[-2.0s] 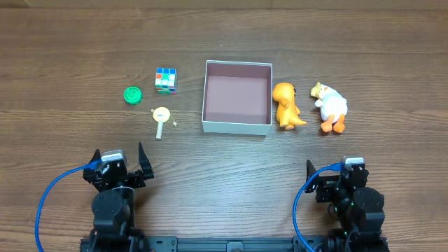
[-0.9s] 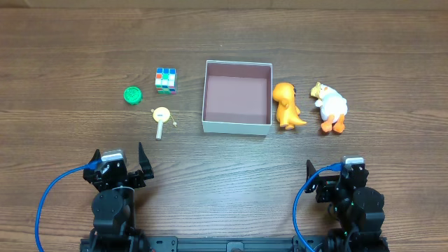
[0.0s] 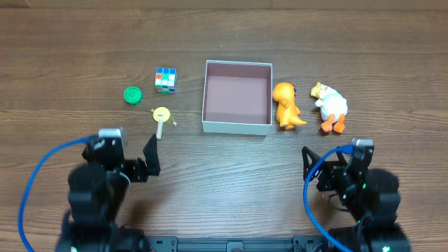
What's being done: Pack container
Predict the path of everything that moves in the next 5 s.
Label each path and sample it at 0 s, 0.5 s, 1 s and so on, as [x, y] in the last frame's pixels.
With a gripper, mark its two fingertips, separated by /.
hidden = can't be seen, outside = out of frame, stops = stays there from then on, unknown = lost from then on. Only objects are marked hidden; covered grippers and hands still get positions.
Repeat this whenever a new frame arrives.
orange dinosaur toy: [287, 106] [287, 106] [287, 106] [287, 106] [272, 102] [236, 93] [220, 94] stops
white plush duck: [331, 107] [331, 107] [331, 107] [331, 107] [331, 107] [331, 107] [331, 107] [331, 107] [329, 108] [324, 109] [280, 91]
robot's left gripper: [113, 137]/[153, 136] [114, 101]/[154, 99] [121, 105]/[159, 102] [126, 109]/[162, 106] stops
robot's right gripper: [304, 152]/[336, 149] [311, 93]/[347, 97] [292, 105]/[319, 109] [276, 110]/[297, 112] [292, 108]/[296, 108] [225, 96]/[227, 96] [215, 101]/[228, 102] [244, 81]/[265, 80] [334, 91]/[364, 101] [321, 109]/[334, 113] [297, 88]/[304, 89]

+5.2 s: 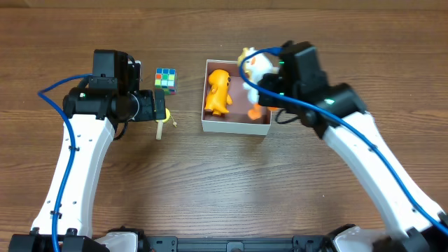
white plush duck: [258, 81] [250, 93] [253, 102] stops
multicolored puzzle cube: [166, 80] [166, 80] [166, 80] [166, 80] [166, 80] [166, 80] [166, 80] [165, 81] [164, 83] [195, 96] [234, 112]
robot's left gripper: [126, 109]/[163, 106] [126, 109]/[163, 106] [126, 109]/[163, 106] [134, 106]/[169, 99] [138, 77]/[171, 73] [147, 80]/[176, 84] [154, 78]/[176, 81] [155, 77]/[177, 80] [157, 81]/[174, 83] [192, 71]/[212, 75] [226, 107]/[244, 110]
robot's right gripper: [259, 89]/[266, 89] [250, 93]/[255, 94] [243, 89]/[269, 91] [291, 85]/[332, 94] [321, 86]/[359, 104] [322, 86]/[359, 104] [317, 88]/[353, 104] [335, 88]/[372, 106] [356, 107]/[397, 126] [355, 117]/[397, 135] [354, 122]/[396, 140]

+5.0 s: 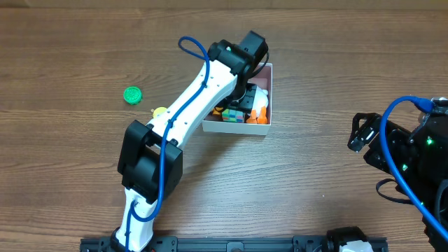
round green toy: [132, 95] [132, 95] [132, 95] [133, 95] [134, 96] [133, 96] [134, 97] [138, 90] [157, 80] [202, 93] [234, 102]
robot's left gripper: [226, 107]/[244, 110] [212, 103]/[241, 107] [213, 96]/[214, 96] [118, 93]/[142, 88] [121, 102]/[144, 95] [122, 97]/[143, 91] [125, 99]/[143, 96] [128, 102]/[143, 99] [163, 75]/[178, 76] [234, 84]/[250, 90] [203, 73]/[228, 79]

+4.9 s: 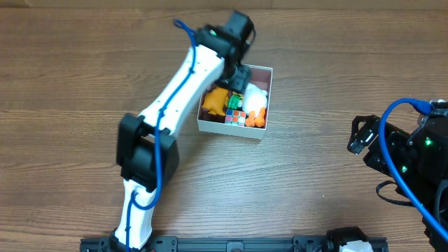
yellow rattle drum: hidden [162, 121] [162, 121] [161, 121] [164, 104] [185, 74] [231, 86] [241, 88] stops
robot's left gripper: [219, 83]/[242, 90] [151, 87]/[179, 90] [149, 136]/[171, 136] [153, 141]/[163, 141] [154, 140]/[157, 139] [198, 77]/[203, 77] [234, 106]/[241, 107] [199, 65]/[234, 71] [86, 71]/[146, 71] stops
robot's right gripper: [353, 125]/[396, 143] [353, 125]/[396, 143] [353, 128]/[396, 146] [354, 129]/[396, 147] [353, 132]/[396, 149] [355, 131]/[398, 149] [355, 133]/[398, 151] [355, 125]/[400, 141] [330, 135]/[375, 131] [327, 138]/[372, 133] [332, 121]/[379, 116]

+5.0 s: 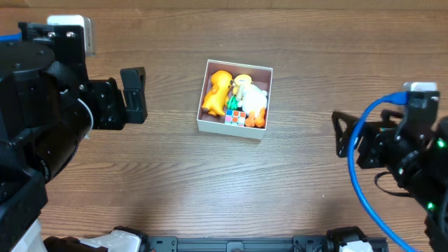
robot's left gripper: [83, 72]/[143, 72] [83, 73]/[143, 73] [83, 73]/[143, 73] [83, 73]/[143, 73] [83, 73]/[143, 73] [59, 83]/[111, 73] [104, 142]/[143, 138] [114, 151]/[149, 146] stops
robot's right gripper: [334, 118]/[381, 113] [316, 147]/[355, 142] [303, 159]/[337, 154] stops

